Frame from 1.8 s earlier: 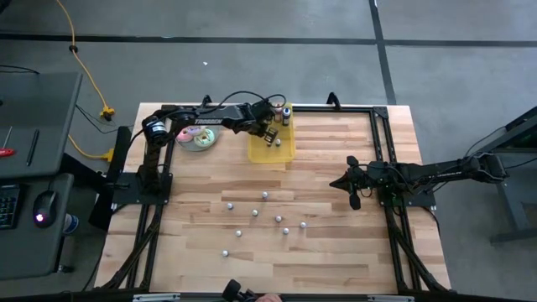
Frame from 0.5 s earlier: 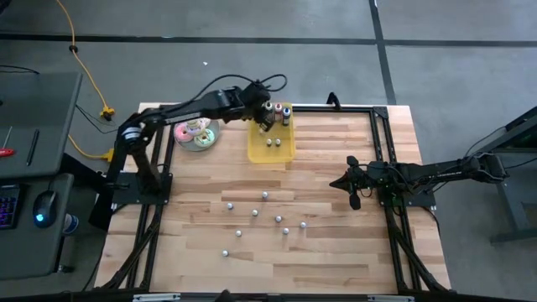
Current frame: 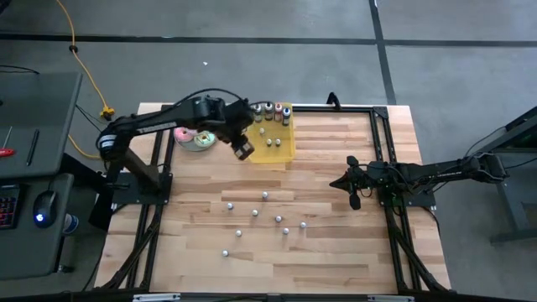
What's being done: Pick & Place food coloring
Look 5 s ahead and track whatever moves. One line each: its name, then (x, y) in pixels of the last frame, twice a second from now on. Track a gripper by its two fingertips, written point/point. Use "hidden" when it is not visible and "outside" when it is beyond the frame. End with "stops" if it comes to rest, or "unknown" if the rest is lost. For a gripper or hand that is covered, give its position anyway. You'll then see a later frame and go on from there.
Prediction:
left gripper: (240, 148)/(236, 138) (216, 172)/(217, 161) (221, 198)/(222, 186) (221, 204)/(224, 192) (224, 208)/(228, 196) (229, 210)/(233, 198) (230, 209)/(233, 199) (230, 208)/(233, 201) (232, 204)/(234, 198) (234, 195)/(236, 190) (236, 186)/(237, 181)

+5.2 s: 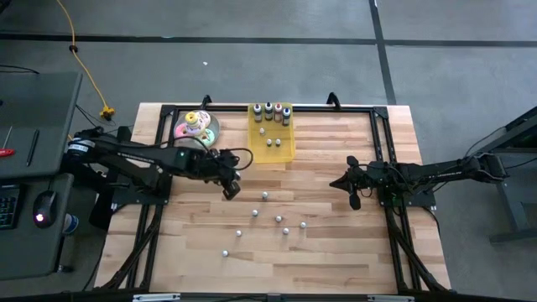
left gripper: (236, 182)/(237, 177) (236, 169)/(236, 164) (254, 142)/(252, 137) (261, 140)/(258, 135) (267, 137)/(263, 133) (272, 135)/(268, 130) (275, 133)/(270, 129) (276, 134)/(270, 129) (275, 134)/(269, 127) stops

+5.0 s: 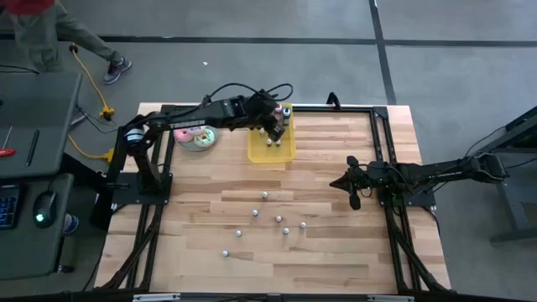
left gripper: (274, 133)/(266, 124) (257, 150)/(253, 140) (241, 167)/(239, 156) (243, 177)/(244, 167) (251, 185)/(252, 177) (257, 193)/(259, 186) (260, 196)/(263, 189) (262, 198)/(266, 188) stops

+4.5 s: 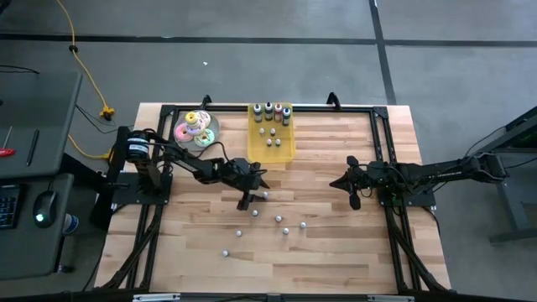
small white-capped bottle: (265, 195) (265, 195) (265, 195) (265, 195) (265, 195) (266, 195) (265, 187) (262, 169) hidden hidden hidden
left gripper: (266, 199)/(270, 188) (266, 198)/(270, 189) (265, 198)/(269, 190) (265, 198)/(268, 190) (265, 197)/(268, 190) (266, 197)/(268, 191) (264, 190)/(267, 184) (261, 172)/(263, 166) (258, 157)/(258, 152) (257, 148)/(255, 143) (259, 144)/(256, 139)

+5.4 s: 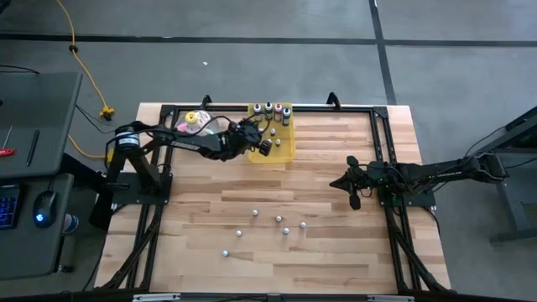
left gripper: (262, 141)/(258, 137) (264, 142)/(259, 137) (265, 143)/(260, 138) (265, 143)/(260, 138) (266, 144)/(259, 137) (270, 142)/(263, 132) (279, 142)/(276, 131) (280, 158)/(281, 146) (282, 193)/(285, 181) (292, 213)/(295, 201) (300, 226)/(304, 214)

